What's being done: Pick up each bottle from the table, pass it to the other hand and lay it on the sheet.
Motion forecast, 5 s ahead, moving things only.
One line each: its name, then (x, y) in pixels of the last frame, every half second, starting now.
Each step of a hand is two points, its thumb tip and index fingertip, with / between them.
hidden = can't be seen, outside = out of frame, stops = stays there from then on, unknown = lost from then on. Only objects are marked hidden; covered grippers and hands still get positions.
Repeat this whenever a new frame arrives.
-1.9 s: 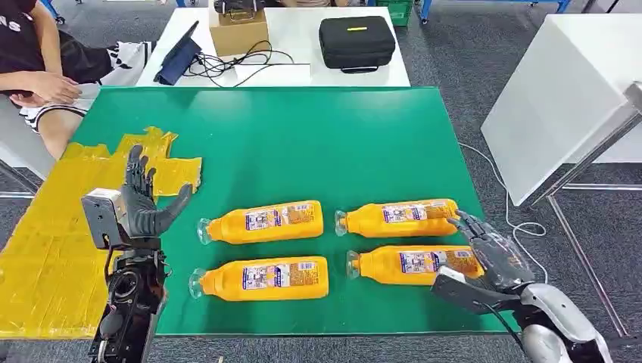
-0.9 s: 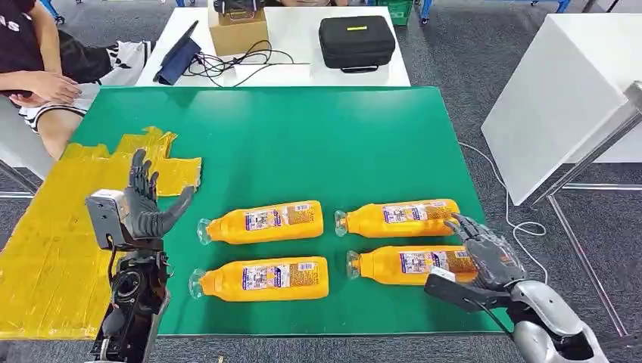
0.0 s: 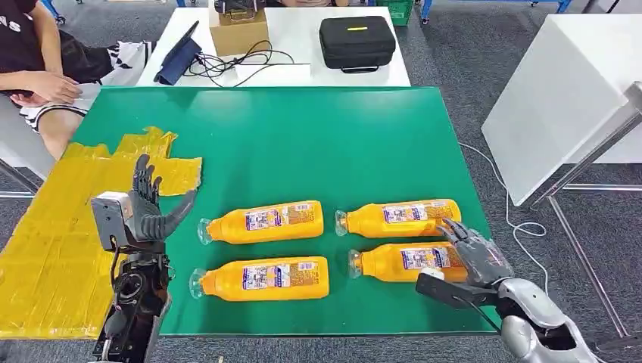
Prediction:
orange detergent bottle: (417, 262) (416, 262) (413, 262) (410, 263) (399, 255) (389, 235) (390, 212) (381, 185) (368, 163) (329, 149) (292, 142)
left robot hand: (194, 191)/(144, 155) (193, 193)/(142, 158) (192, 193)/(142, 159) (192, 193)/(142, 159) (190, 195)/(140, 161) (187, 197)/(139, 164) (202, 192)/(159, 153) (237, 180)/(205, 124) (243, 180)/(216, 119) (257, 185)/(232, 121) (268, 190)/(247, 122)
right robot hand: (424, 273)/(437, 227) (417, 277)/(429, 235) (416, 278)/(426, 238) (414, 279)/(423, 242) (409, 273)/(416, 237) (404, 262)/(413, 221) (401, 248)/(416, 202) (389, 223)/(407, 178) (373, 203)/(392, 156) (341, 190)/(357, 140) (311, 184)/(323, 132)

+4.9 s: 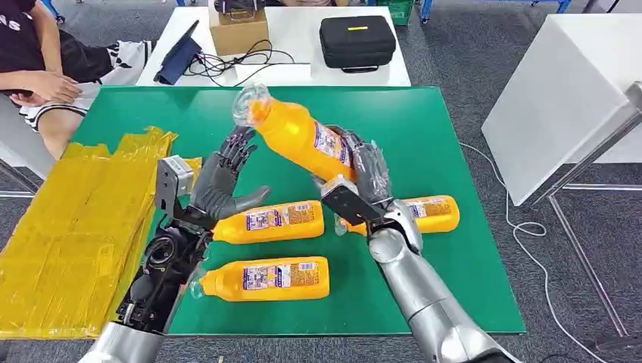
orange detergent bottle: (298, 137) (270, 161) (256, 173) (254, 173) (251, 173) (246, 173) (245, 170) (241, 169) (237, 168) (234, 166) (190, 127)
left robot hand: (268, 190)/(246, 122) (269, 192)/(252, 121) (268, 190)/(254, 120) (268, 188)/(252, 118) (268, 187)/(252, 116) (267, 190)/(253, 116) (269, 187)/(266, 130) (264, 180)/(257, 131) (259, 174)/(248, 131) (255, 167)/(240, 131) (219, 138)/(186, 98)
right robot hand: (315, 180)/(329, 127) (294, 201)/(300, 150) (281, 211)/(286, 161) (277, 211)/(283, 161) (272, 212)/(279, 162) (264, 216)/(273, 166) (262, 216)/(271, 165) (263, 216)/(273, 158) (265, 216)/(275, 150) (266, 217)/(277, 142) (299, 206)/(325, 132)

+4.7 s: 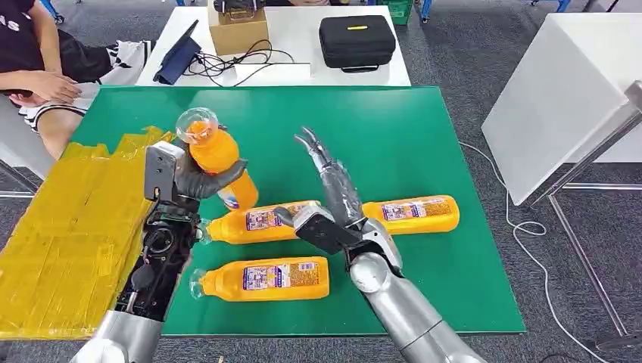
orange detergent bottle: (219, 158) (171, 106) (149, 101) (134, 106) (130, 129) (128, 152) (129, 170) (130, 177) (139, 175) (148, 172) (146, 180)
left robot hand: (246, 162)/(225, 128) (202, 121)/(160, 77) (188, 113)/(160, 67) (179, 116)/(160, 71) (174, 137)/(159, 97) (172, 158)/(160, 122) (171, 175)/(161, 140) (171, 183)/(163, 150) (175, 187)/(166, 153) (183, 182)/(171, 142) (196, 161)/(174, 109)
right robot hand: (276, 211)/(295, 136) (314, 203)/(345, 129) (328, 191)/(364, 116) (339, 182)/(378, 107) (344, 180)/(384, 106) (346, 182)/(386, 109) (342, 185)/(381, 112) (339, 186)/(375, 114) (337, 188)/(372, 116) (338, 188)/(373, 119) (344, 188)/(381, 120)

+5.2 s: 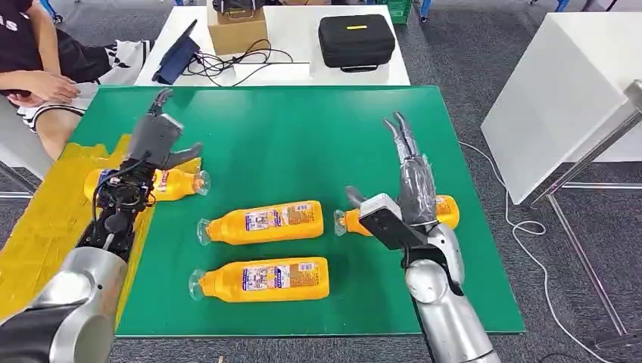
orange detergent bottle: (144, 185) (146, 181) (146, 181) (146, 163) (147, 138) (150, 103) (152, 68) stops
orange detergent bottle: (398, 217) (398, 217) (398, 217) (398, 217) (398, 217) (398, 217) (398, 217) (399, 219) (399, 221) (396, 217) (387, 199)
left robot hand: (201, 146)/(170, 90) (193, 137)/(147, 79) (199, 142)/(148, 81) (206, 147)/(160, 88) (210, 148)/(166, 92) (209, 146)/(166, 92) (209, 143)/(166, 93) (210, 145)/(168, 95) (212, 146)/(171, 97) (209, 148)/(169, 101) (210, 153)/(172, 105)
right robot hand: (348, 188)/(385, 120) (363, 189)/(395, 125) (359, 191)/(383, 144) (374, 202)/(395, 164) (387, 210)/(405, 176) (395, 213)/(413, 178) (403, 217)/(420, 180) (406, 225)/(419, 188) (409, 233)/(417, 195) (409, 232)/(419, 199) (401, 223)/(414, 188)
human hand on the left: (75, 82)/(78, 91) (75, 80)/(78, 89) (46, 65)/(55, 80) (52, 65)/(62, 80) (58, 66)/(68, 81) (65, 70)/(73, 81) (72, 74)/(78, 82) (70, 75)/(76, 83) (68, 76)/(73, 84) stops
human hand on the right: (29, 94)/(9, 98) (31, 95)/(13, 100) (55, 154)/(77, 151) (65, 144)/(92, 140) (82, 131)/(109, 125) (112, 112)/(130, 102) (141, 93)/(150, 80) (122, 85)/(130, 76) (102, 77)/(110, 72) (96, 48)/(105, 47) (92, 45)/(102, 44)

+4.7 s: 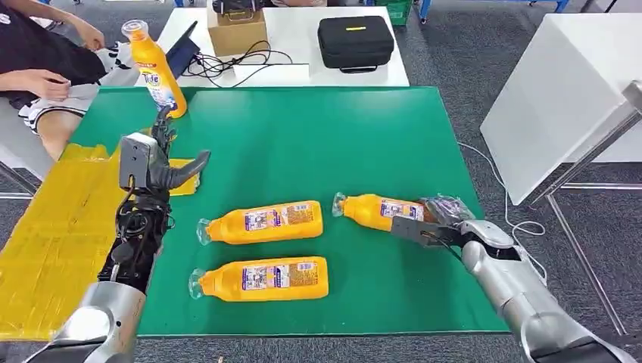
orange detergent bottle: (394, 215) (383, 189) (371, 164) (359, 138) (345, 138) (331, 138) (302, 150) (270, 173) (262, 178) stops
left robot hand: (208, 151)/(167, 105) (212, 153)/(176, 104) (217, 155)/(185, 103) (222, 157)/(195, 102) (241, 174)/(221, 102) (260, 191)/(247, 101) (271, 193)/(258, 103) (270, 192)/(258, 100) (271, 192)/(259, 99) (272, 189)/(264, 116) (272, 185)/(270, 137)
right robot hand: (409, 232)/(419, 200) (396, 217)/(410, 179) (382, 202)/(401, 159) (368, 187)/(391, 139) (356, 186)/(378, 137) (344, 185)/(365, 135) (325, 192)/(340, 141) (295, 213)/(306, 160) (286, 219)/(295, 167) stops
human hand on the left: (65, 77)/(70, 85) (65, 78)/(70, 86) (64, 79)/(69, 87) (63, 79)/(68, 88) (65, 79)/(70, 88) (67, 79)/(72, 88) (70, 77)/(75, 86) (72, 76)/(77, 85) (72, 76)/(77, 85) (79, 79)/(84, 87) (87, 83)/(93, 90)
human hand on the right: (92, 49)/(101, 47) (92, 42)/(103, 41) (92, 35)/(105, 36) (92, 28)/(106, 30) (95, 57)/(109, 57) (98, 85)/(111, 83) (107, 85)/(122, 83) (110, 84)/(127, 82) stops

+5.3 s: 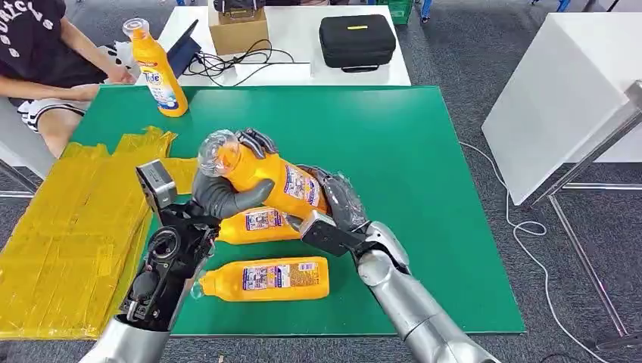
orange detergent bottle: (266, 178) (265, 183) (247, 179) (192, 150) (117, 117) (96, 130) (145, 148) (125, 178) (97, 207) (94, 206) (95, 201)
left robot hand: (272, 183)/(274, 151) (272, 180)/(273, 151) (254, 163)/(252, 139) (207, 130)/(194, 108) (152, 97)/(123, 70) (155, 124)/(136, 75) (184, 153)/(178, 111) (165, 184)/(166, 148) (152, 209)/(153, 177) (155, 206)/(148, 167) (160, 198)/(144, 151)
right robot hand: (288, 218)/(299, 165) (287, 216)/(298, 155) (287, 214)/(304, 141) (295, 215)/(320, 136) (306, 216)/(341, 133) (308, 215)/(347, 132) (313, 204)/(340, 121) (312, 203)/(336, 121) stops
human hand on the left: (92, 85)/(99, 91) (92, 86)/(99, 92) (92, 86)/(98, 92) (92, 86)/(98, 92) (90, 86)/(97, 92) (90, 86)/(97, 92) (91, 86)/(98, 92) (91, 86)/(97, 92) (91, 85)/(98, 91) (63, 93)/(69, 106) (29, 106)/(36, 125)

